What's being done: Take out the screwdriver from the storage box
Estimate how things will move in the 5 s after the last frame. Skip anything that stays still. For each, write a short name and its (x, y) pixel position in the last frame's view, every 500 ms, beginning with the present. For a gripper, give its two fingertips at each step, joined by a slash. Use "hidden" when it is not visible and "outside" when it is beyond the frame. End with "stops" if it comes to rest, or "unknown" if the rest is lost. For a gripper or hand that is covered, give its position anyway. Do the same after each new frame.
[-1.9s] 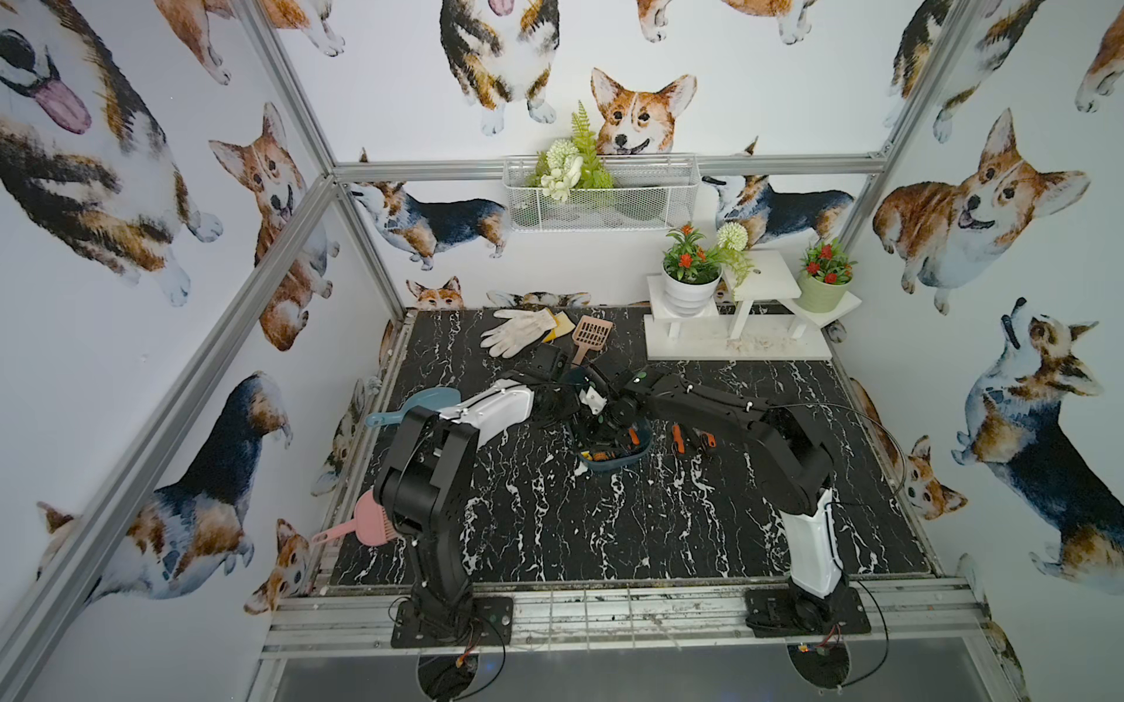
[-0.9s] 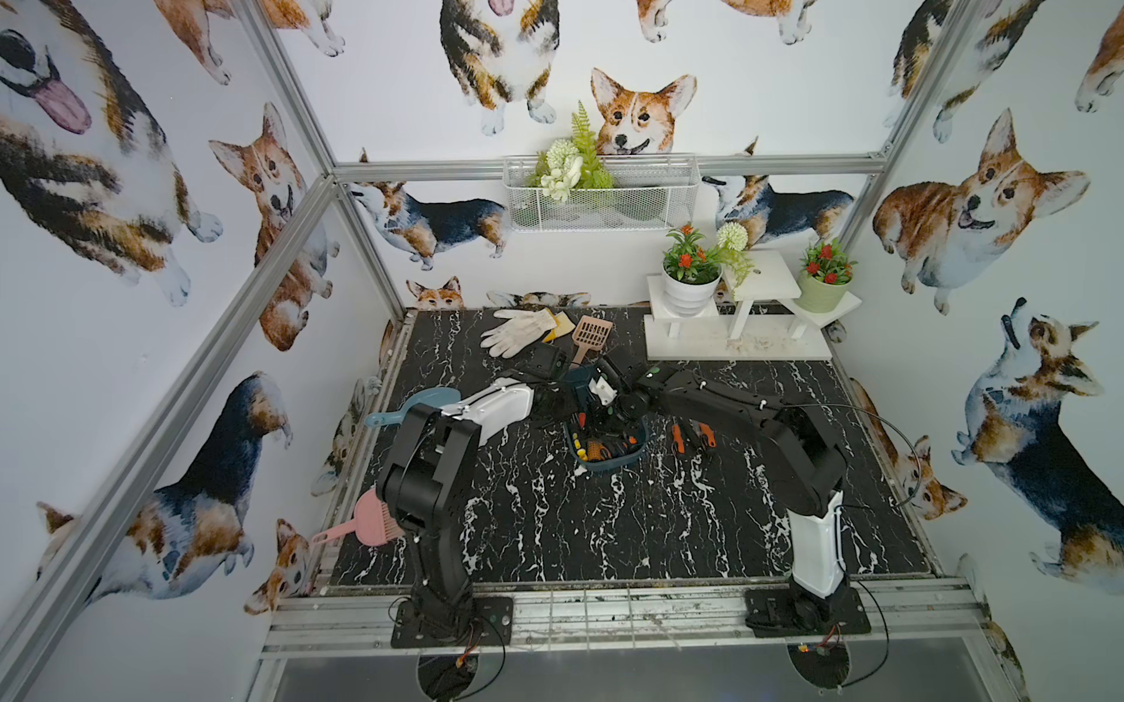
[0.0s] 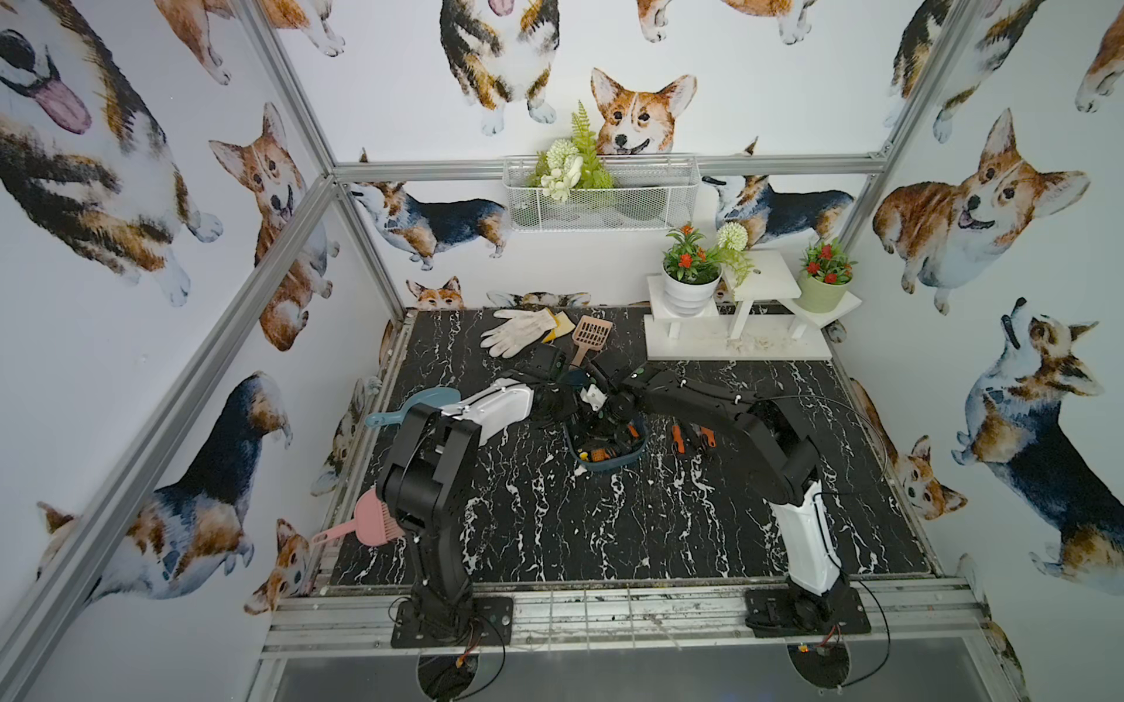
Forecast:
black and yellow screwdriver: (580, 442) (583, 439) (623, 411) (665, 409) (690, 420) (696, 428) stops
right gripper: (576, 441)/(585, 442) (581, 435)/(588, 437) (620, 412)/(627, 413) (661, 412)/(668, 412) (687, 423)/(694, 423) (692, 431)/(699, 431) (690, 437)/(699, 437) (684, 434)/(699, 434) (680, 424)/(696, 424) (647, 412)/(661, 415) (621, 420)/(635, 424)

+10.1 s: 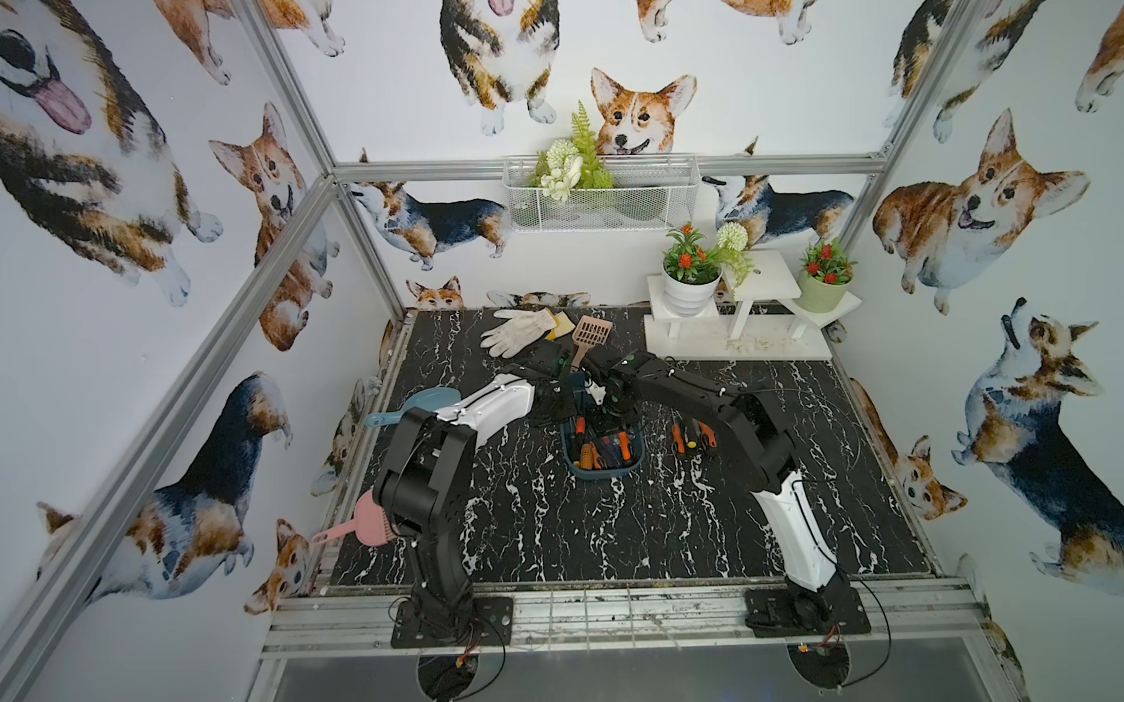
blue and red screwdriver: (608, 441) (610, 435) (625, 423) (654, 410) (691, 418) (705, 424) (703, 428) stops
right gripper: (597, 433)/(613, 432) (605, 426)/(613, 426) (620, 412)/(627, 412) (648, 398)/(655, 398) (685, 405)/(692, 405) (698, 411)/(705, 411) (695, 410)/(704, 411) (690, 404)/(703, 405) (674, 399)/(690, 401) (618, 408)/(634, 410) (594, 428)/(610, 431)

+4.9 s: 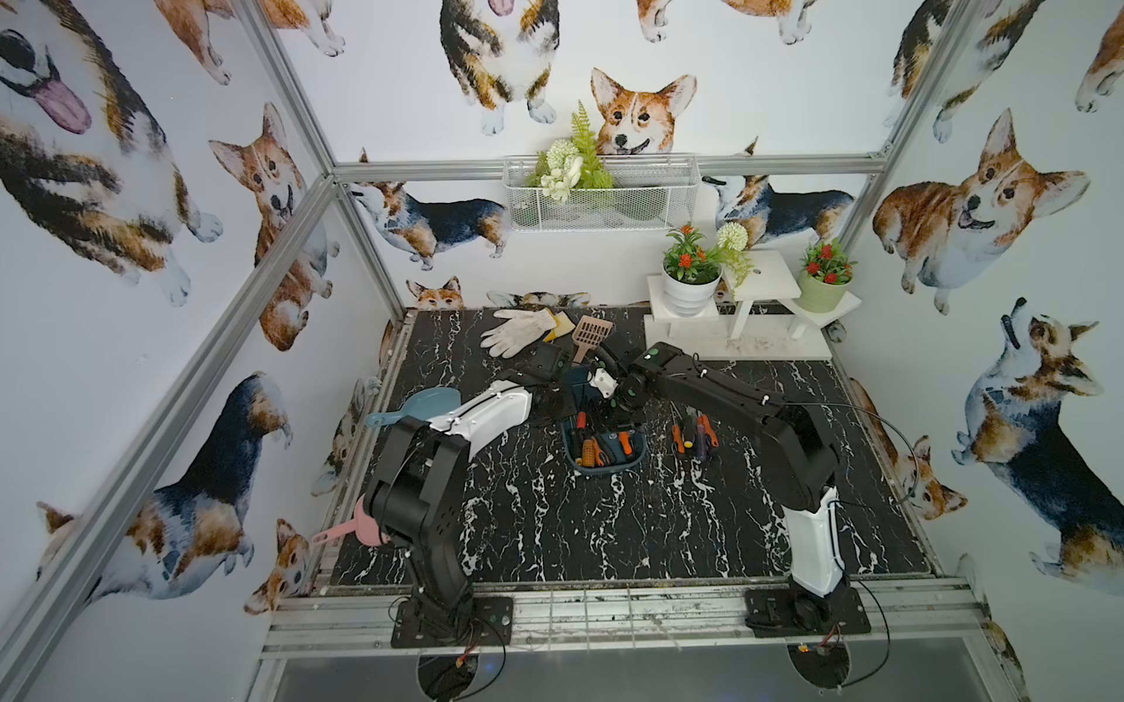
amber-handled screwdriver: (588, 446) (588, 448) (587, 451) (583, 449) (582, 443) (584, 442) (585, 444) (588, 448) (594, 451) (599, 446) (635, 418)
right gripper: (595, 425)/(611, 428) (588, 439)/(604, 442) (585, 444)/(601, 446) (585, 441)/(601, 442) (591, 435)/(606, 437) (597, 429)/(611, 431) (599, 430)/(613, 432) (581, 439)/(597, 441) (587, 446)/(599, 446) (594, 441)/(604, 442) (632, 414)/(640, 416)

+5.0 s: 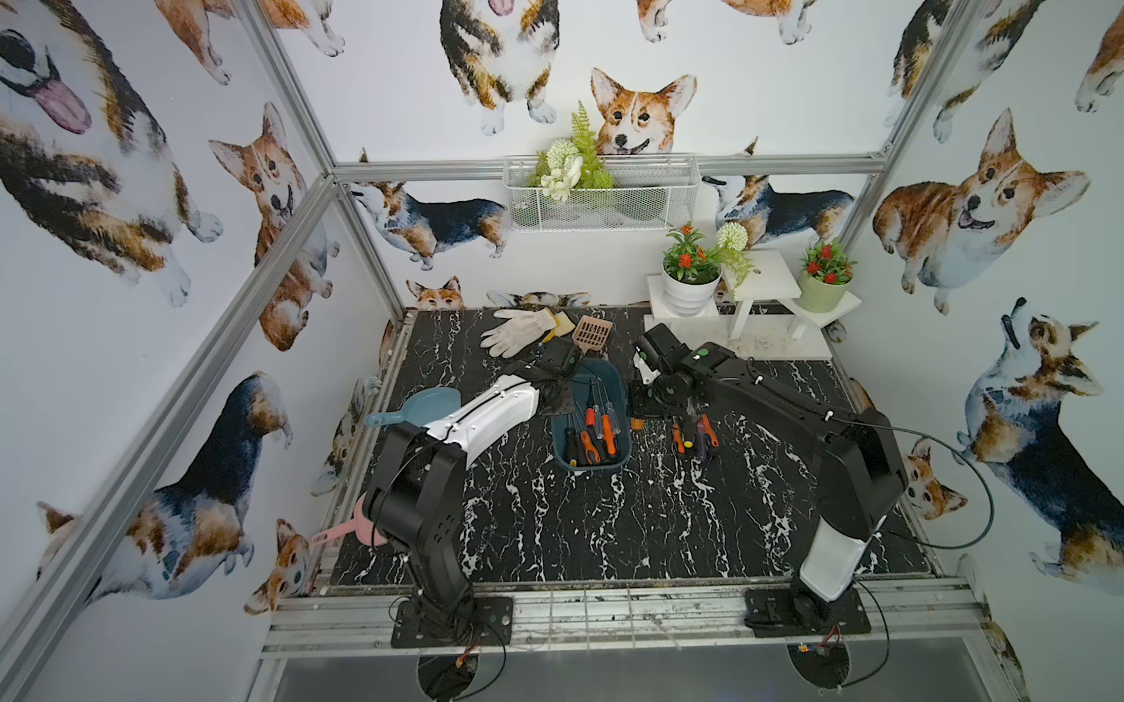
amber-handled screwdriver: (638, 416) (659, 426) (666, 439) stops
right gripper: (634, 412)/(643, 414) (653, 423)/(662, 423) (659, 435)/(669, 435) (659, 437)/(671, 437) (655, 437)/(673, 435) (648, 423)/(665, 422) (633, 412)/(650, 412) (618, 400)/(634, 402) (596, 407)/(612, 409) (587, 417)/(603, 417) (588, 422)/(602, 422)

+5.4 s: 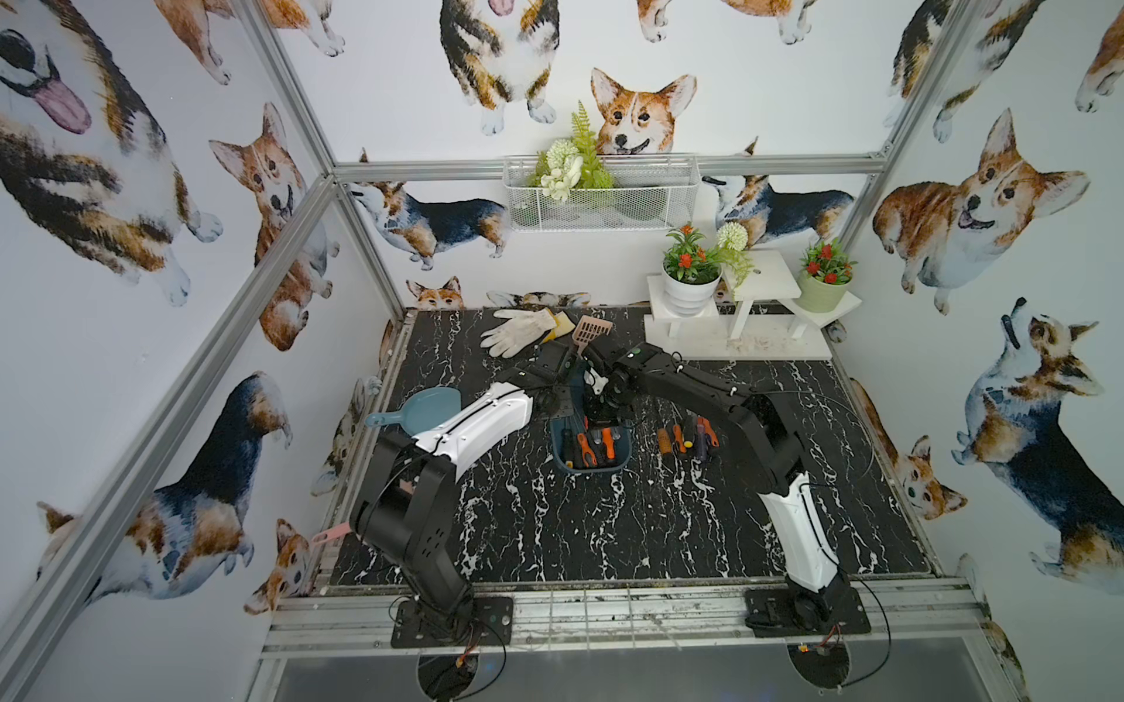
small orange-red screwdriver: (595, 426) (597, 422) (597, 415) (595, 416) (601, 410) (615, 403) (636, 410) (657, 428) (656, 437) stops
right gripper: (590, 425)/(602, 425) (592, 421)/(602, 421) (592, 414)/(600, 414) (592, 414)/(599, 414) (597, 409)/(604, 409) (612, 403)/(619, 403) (633, 410)/(640, 410) (652, 428)/(659, 428) (650, 435)/(658, 435) stops

